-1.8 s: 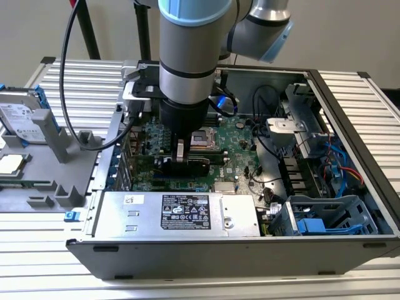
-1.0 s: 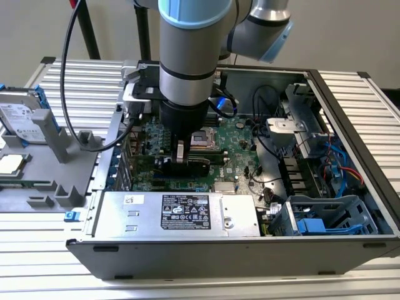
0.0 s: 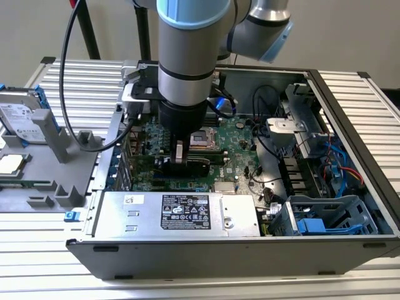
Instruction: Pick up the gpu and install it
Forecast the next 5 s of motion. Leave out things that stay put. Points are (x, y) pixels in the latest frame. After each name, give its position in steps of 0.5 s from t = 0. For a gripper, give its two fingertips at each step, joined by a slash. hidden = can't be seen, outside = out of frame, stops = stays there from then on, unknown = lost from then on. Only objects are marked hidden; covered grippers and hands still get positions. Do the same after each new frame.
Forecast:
black robot gripper: (179, 172)/(179, 163) (178, 173)/(179, 164) (178, 173)/(179, 165) (178, 174)/(179, 165) (178, 174)/(178, 165) (177, 174)/(178, 166) (177, 175)/(178, 166) (177, 174)/(178, 162) (177, 172)/(178, 155) (176, 171)/(179, 147) (176, 167)/(178, 145)

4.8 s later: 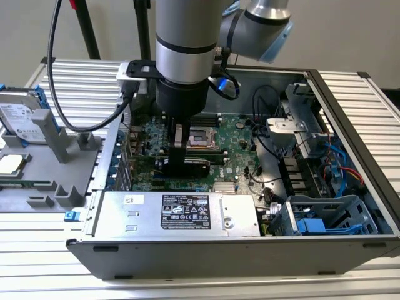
black robot gripper: (176, 170)/(179, 143) (176, 162)/(178, 148) (177, 156)/(177, 151) (177, 155)/(177, 152) (177, 154)/(177, 152) (176, 154)/(177, 152) (173, 153)/(174, 151) (170, 153)/(170, 150) (166, 152)/(166, 149) (159, 151)/(160, 149) (153, 151)/(153, 149)

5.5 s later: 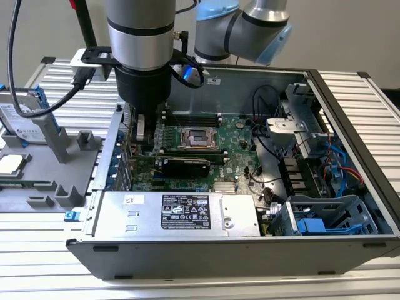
black robot gripper: (147, 151)/(148, 148) (144, 149)/(144, 147) (141, 149)/(141, 146) (138, 148)/(138, 146) (135, 148)/(136, 145) (133, 147)/(134, 145) stops

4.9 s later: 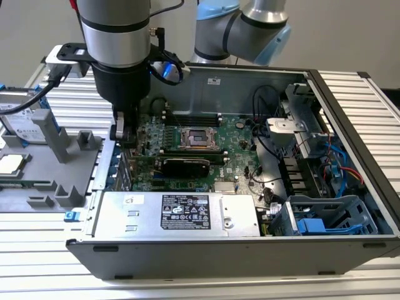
black robot gripper: (131, 148)/(131, 145) (135, 146)/(136, 144) (142, 146)/(143, 143) (150, 145)/(151, 143) (159, 145)/(160, 143) (169, 145)/(170, 142) (179, 144)/(179, 142) (187, 144)/(188, 142) (195, 143)/(196, 140) (202, 141)/(203, 139) (205, 141)/(205, 138)

